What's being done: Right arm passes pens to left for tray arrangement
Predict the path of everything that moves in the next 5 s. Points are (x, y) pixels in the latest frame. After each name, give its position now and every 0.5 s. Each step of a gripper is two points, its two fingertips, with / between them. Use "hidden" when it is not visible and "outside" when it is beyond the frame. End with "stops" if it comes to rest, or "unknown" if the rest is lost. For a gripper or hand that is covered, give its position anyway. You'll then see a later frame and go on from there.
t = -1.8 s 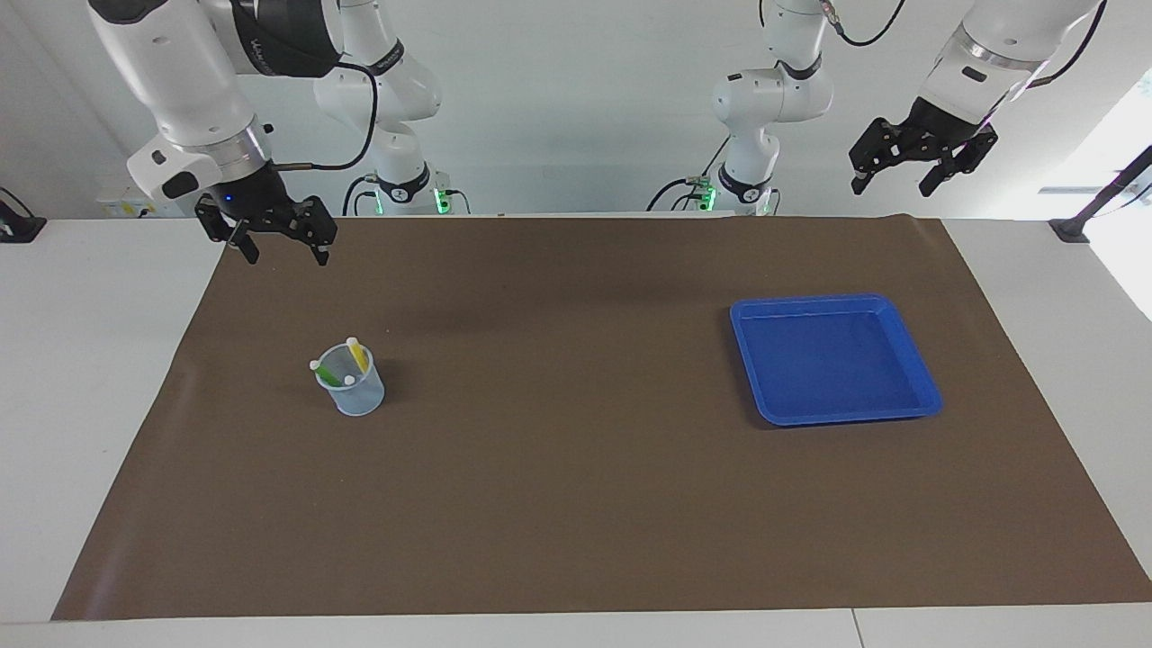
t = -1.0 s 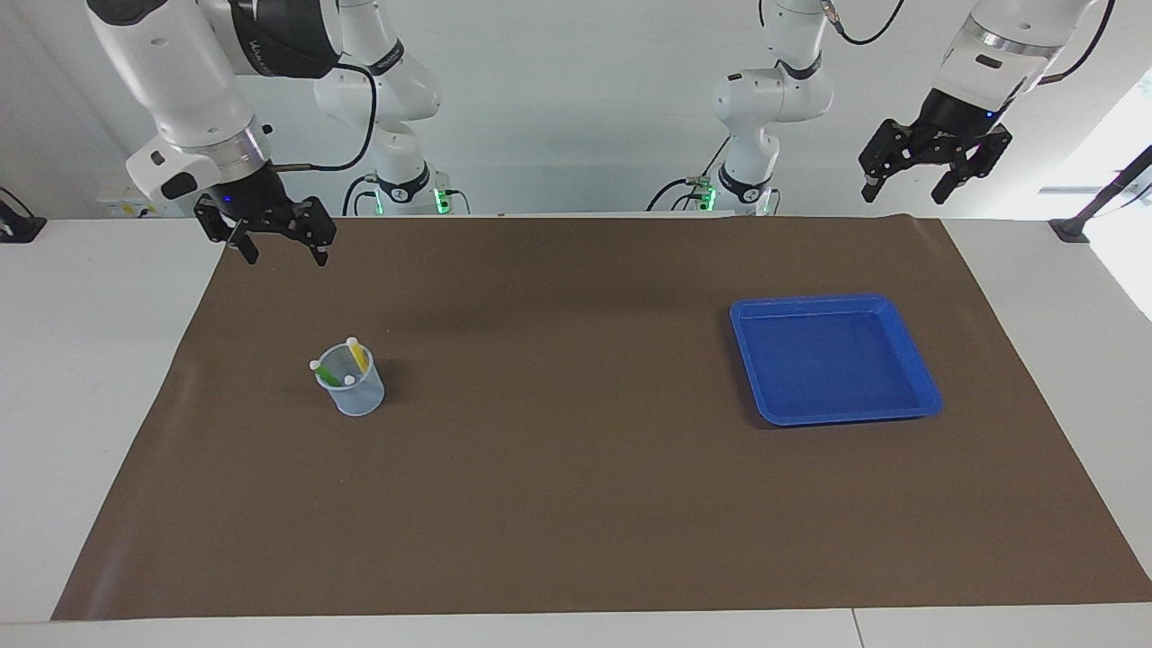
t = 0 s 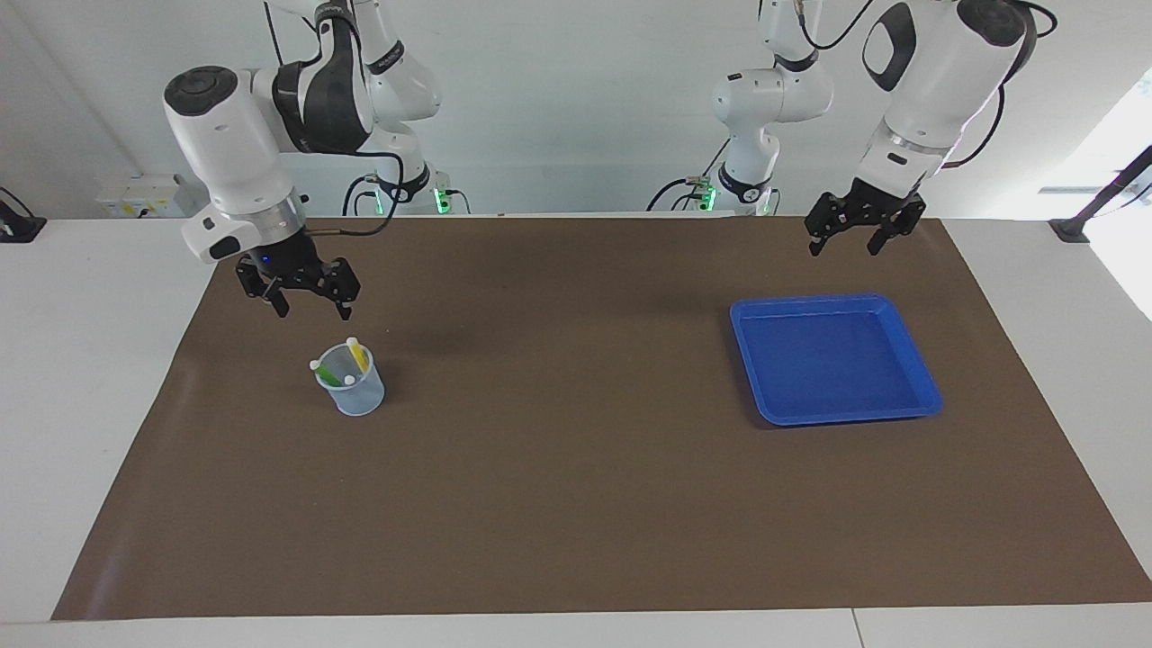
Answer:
yellow pen: (364, 365) (364, 365) (364, 365) (364, 364) (358, 355) (365, 335) (470, 303) (584, 269) (644, 241) (668, 230) (667, 231)
robot's left gripper: (818, 251)/(872, 249) (795, 288)/(840, 284) (795, 289)/(840, 284) (795, 289)/(839, 283) (783, 289)/(826, 282) (749, 287)/(788, 275) (718, 264)/(729, 242) (725, 246)/(708, 211) (706, 232)/(688, 196) (682, 226)/(668, 192) (681, 236)/(665, 202)
robot's right gripper: (287, 312)/(345, 315) (331, 349)/(380, 354) (346, 355)/(374, 358) (357, 353)/(366, 354) (349, 346)/(359, 346) (362, 307)/(372, 307) (447, 283)/(453, 282) (573, 244)/(579, 244) (627, 219)/(633, 219) (636, 215)/(643, 215) (636, 216)/(643, 216)

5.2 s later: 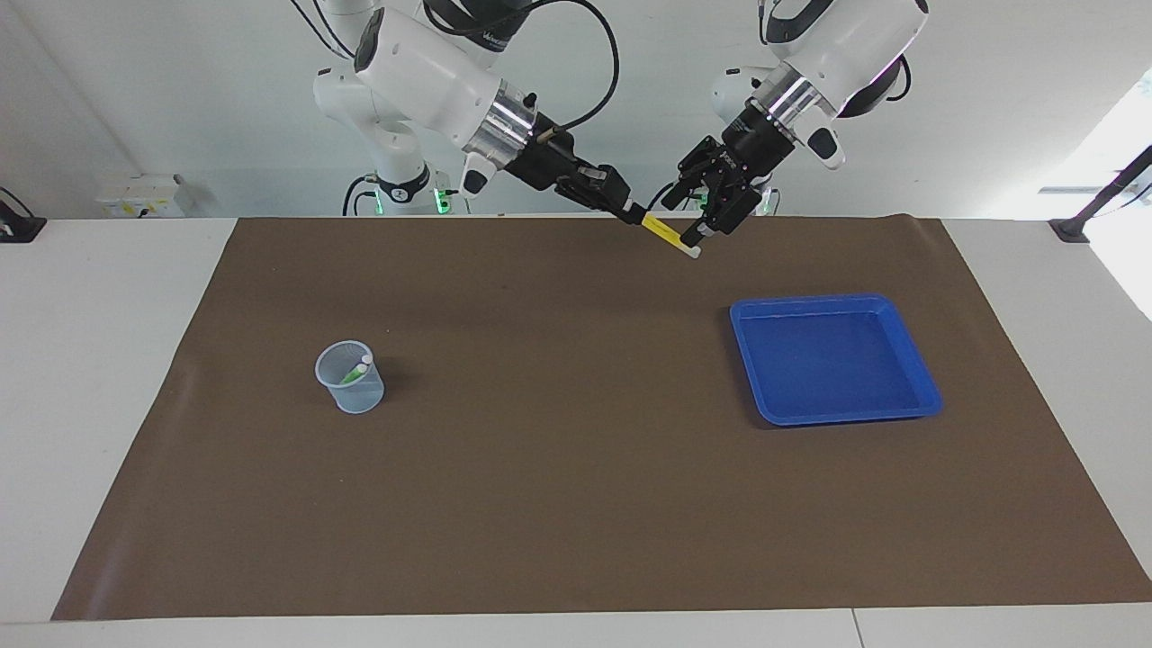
yellow pen: (666, 232) (666, 232) (666, 232) (666, 233) (665, 234) (665, 235) (696, 246) (736, 281) (775, 322) (802, 351) (798, 354)
robot's left gripper: (686, 241)/(667, 208) (687, 257)/(666, 224) (678, 259)/(662, 231) (673, 257)/(661, 237) (667, 250)/(663, 244) (668, 251)/(665, 245) (702, 264)/(698, 258) (770, 292)/(772, 288) (797, 340)/(805, 338) (799, 368)/(807, 368) (791, 366)/(799, 366)
robot's right gripper: (636, 217)/(642, 217) (635, 218)/(642, 218) (635, 218)/(642, 218) (635, 218)/(642, 218) (634, 220)/(641, 219) (624, 224)/(640, 224) (536, 248)/(580, 254) (421, 275)/(474, 289) (371, 324)/(420, 340) (355, 343)/(396, 359) (351, 352)/(382, 365)

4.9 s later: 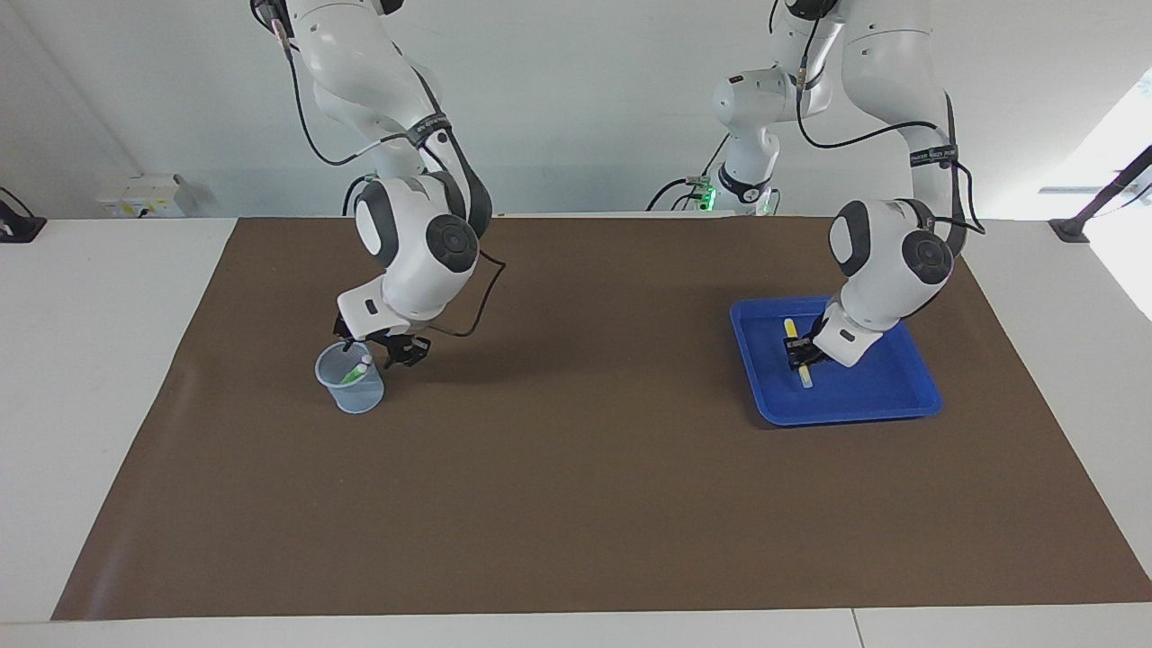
purple pen: (356, 378) (356, 378) (355, 375) (355, 358) (415, 315) (498, 283) (590, 249) (653, 233) (668, 230) stops
robot's left gripper: (792, 367)/(800, 366) (786, 366)/(804, 365) (779, 365)/(822, 362) (794, 352)/(839, 348) (805, 309)/(841, 291) (793, 274)/(799, 240) (745, 258)/(725, 214) (698, 221)/(671, 181) (684, 220)/(658, 186) (691, 240)/(662, 206) (691, 257)/(662, 224)
robot's right gripper: (350, 351)/(383, 366) (361, 356)/(373, 361) (361, 358)/(370, 362) (358, 340)/(368, 344) (408, 296)/(417, 300) (477, 264)/(485, 267) (566, 227)/(571, 231) (631, 212)/(636, 216) stops

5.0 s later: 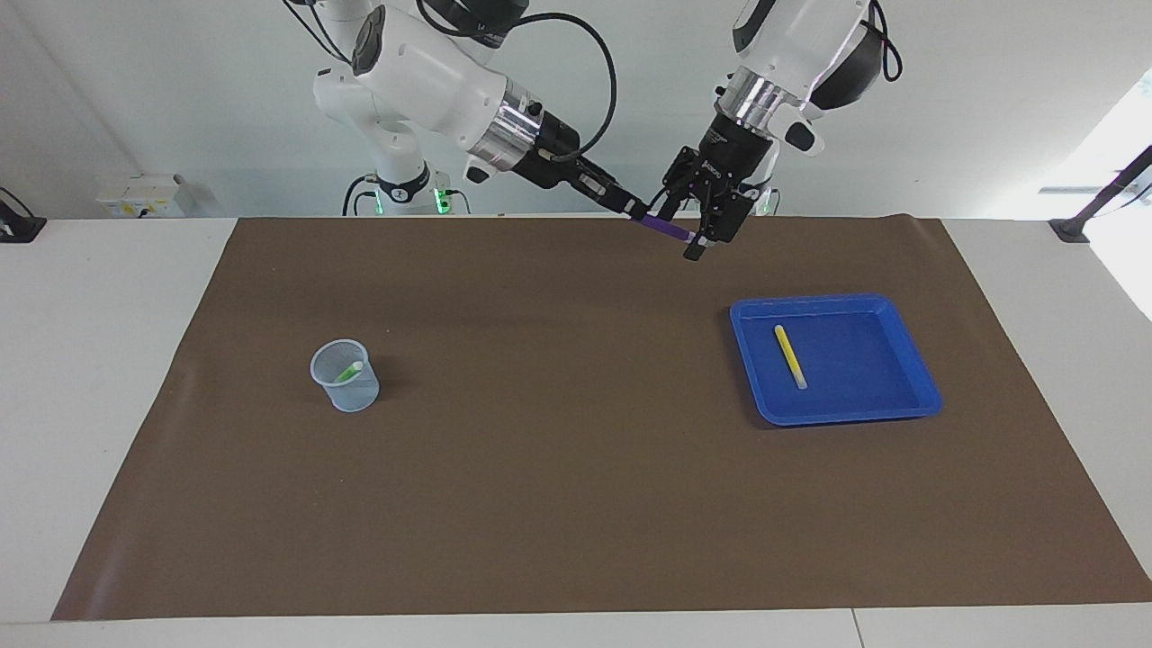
purple pen: (668, 230) (668, 230) (670, 230) (670, 230) (690, 236) (761, 260) (833, 296) (848, 328) (841, 343) (835, 346) (833, 349)
robot's left gripper: (690, 257)/(662, 225) (682, 253)/(664, 232) (672, 246)/(666, 239) (672, 245)/(667, 238) (702, 252)/(696, 246) (773, 275)/(770, 269) (837, 309)/(838, 304) (848, 339)/(855, 337) (836, 352)/(843, 351) (830, 354)/(838, 353) (819, 353)/(855, 349)
robot's right gripper: (639, 208)/(644, 212) (639, 208)/(645, 212) (639, 211)/(645, 215) (638, 211)/(643, 216) (582, 234)/(612, 253) (474, 280)/(510, 297) (356, 320)/(402, 333) (330, 355)/(373, 366) (331, 359)/(373, 369) (340, 367)/(360, 371) (343, 368)/(354, 370)

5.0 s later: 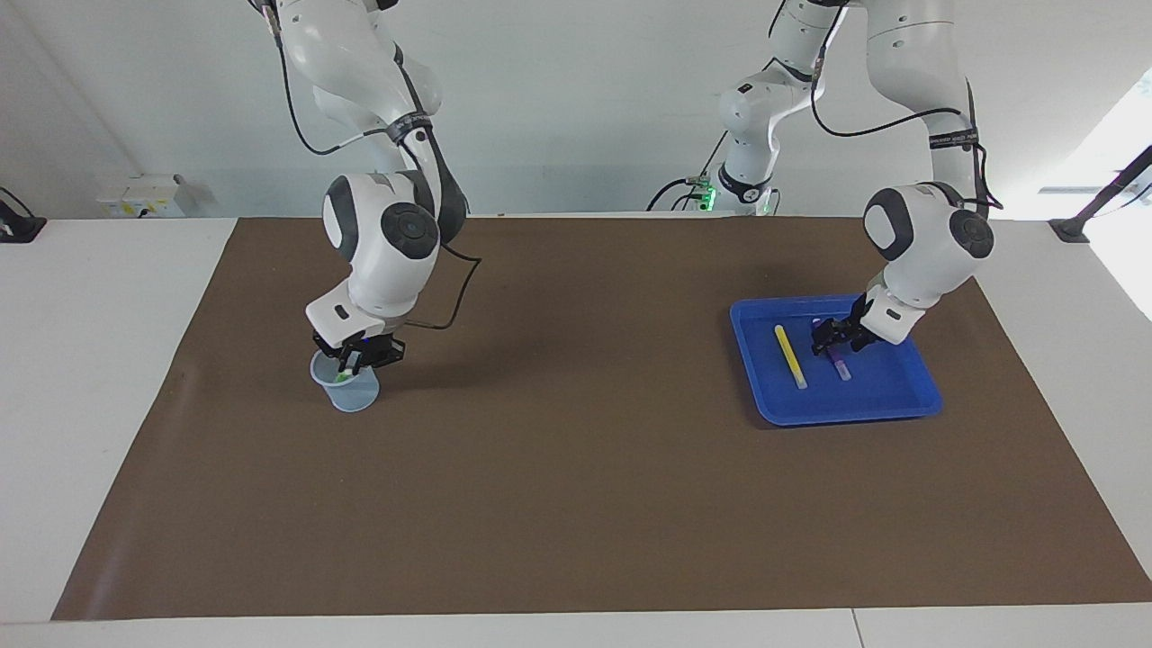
green pen: (342, 378) (338, 364) (443, 330) (539, 303) (625, 279) (682, 257) stops
robot's left gripper: (819, 353)/(853, 349) (823, 347)/(864, 343) (830, 323)/(868, 310) (813, 290)/(827, 260) (789, 269)/(766, 225) (752, 252)/(718, 208) (719, 252)/(687, 211) (716, 274)/(682, 235) (704, 276)/(673, 238) (688, 269)/(682, 261) (689, 268)/(683, 260)
robot's right gripper: (344, 368)/(354, 371) (333, 333)/(344, 336) (407, 298)/(418, 301) (534, 290)/(542, 293) (617, 255)/(623, 258) (651, 241)/(656, 246) stops

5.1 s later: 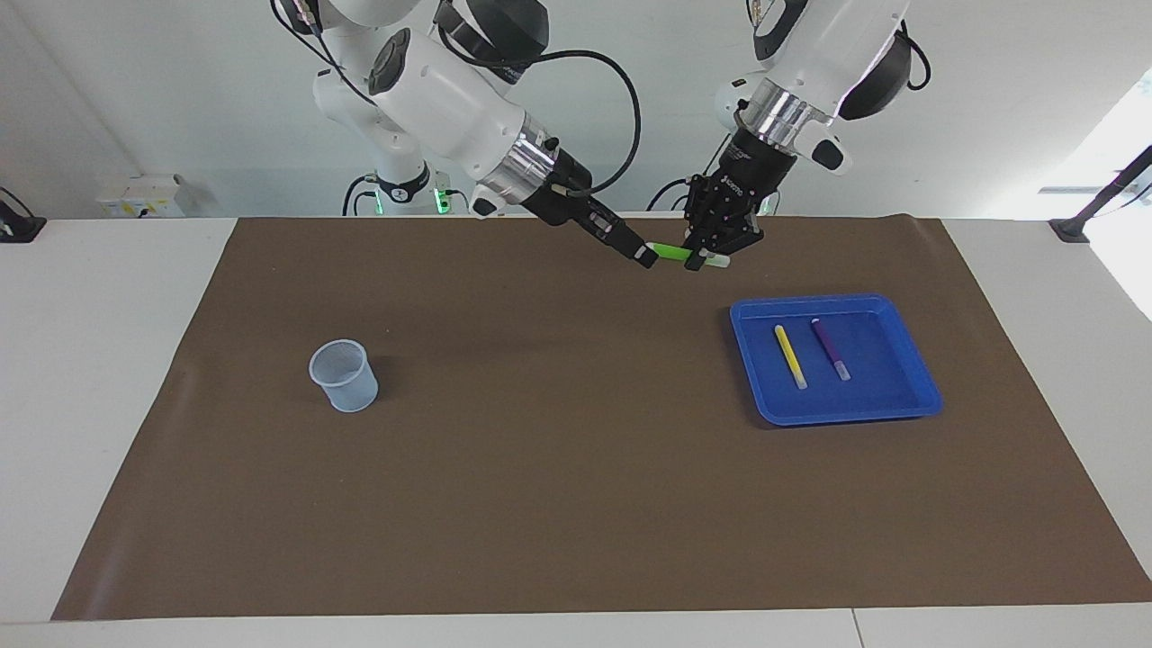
green pen: (686, 256) (724, 272) (787, 289) (832, 312) (866, 340) (870, 351) (873, 356) stops
robot's left gripper: (690, 268)/(684, 260) (715, 281)/(710, 273) (794, 304)/(794, 297) (843, 322)/(848, 318) (864, 349)/(871, 346) (871, 355)/(879, 353) (862, 356)/(889, 353) (857, 355)/(899, 350) (859, 357)/(902, 352) (846, 361)/(894, 359) (825, 349)/(877, 349)
robot's right gripper: (639, 248)/(653, 259) (530, 283)/(575, 300) (349, 328)/(408, 330) (266, 285)/(332, 289) (263, 253)/(331, 256) (274, 241)/(342, 242) stops

